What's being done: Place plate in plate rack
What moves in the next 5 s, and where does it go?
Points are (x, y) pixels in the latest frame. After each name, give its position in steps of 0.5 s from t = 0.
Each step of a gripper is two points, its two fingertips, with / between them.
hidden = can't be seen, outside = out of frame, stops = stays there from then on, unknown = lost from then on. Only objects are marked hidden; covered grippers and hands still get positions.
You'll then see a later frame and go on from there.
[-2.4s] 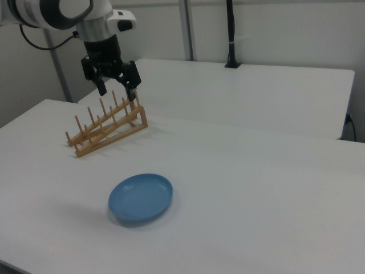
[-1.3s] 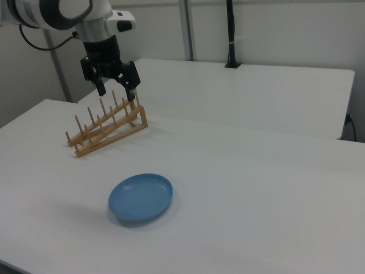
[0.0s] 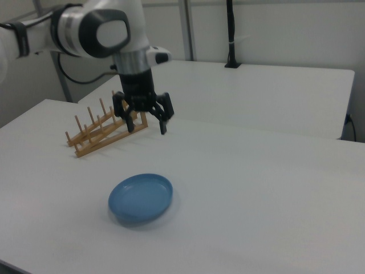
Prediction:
blue plate: (141, 197) (141, 197) (141, 197) (141, 197) (141, 197) (143, 190) (145, 175) (143, 157) (141, 139) (134, 109) (124, 80)
gripper: (163, 132)/(133, 130) (176, 159)/(149, 156) (179, 178)/(155, 172) (182, 187)/(160, 180) (181, 193)/(161, 185) (176, 195)/(165, 191) (173, 190)/(171, 190) (176, 179)/(174, 179) (168, 147)/(167, 146) (156, 110)/(155, 110) (141, 74)/(140, 74)

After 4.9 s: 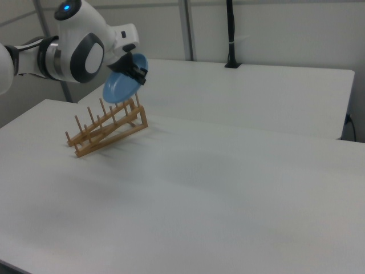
blue plate: (125, 79) (121, 82) (116, 84) (115, 76) (114, 66) (115, 67) (117, 69) (119, 71) (116, 74) (114, 76) (111, 79)
gripper: (144, 82)/(143, 82) (135, 68)/(133, 68) (132, 81)/(131, 81) (132, 65)/(131, 66) (129, 61)/(128, 61) (129, 66)/(128, 66) (133, 64)/(132, 65) (129, 64)/(129, 64) (126, 65)/(125, 65) (123, 67)/(122, 68) (120, 70)/(119, 71)

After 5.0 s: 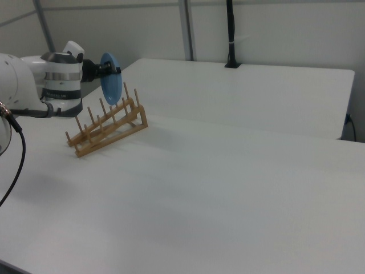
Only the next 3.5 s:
blue plate: (111, 79) (113, 90) (113, 94) stops
gripper: (120, 71)/(119, 71) (121, 75)/(120, 76) (125, 75)/(116, 80) (127, 71)/(112, 78) (125, 59)/(109, 58) (125, 84)/(115, 74) (100, 95)/(88, 86) (120, 97)/(98, 91)

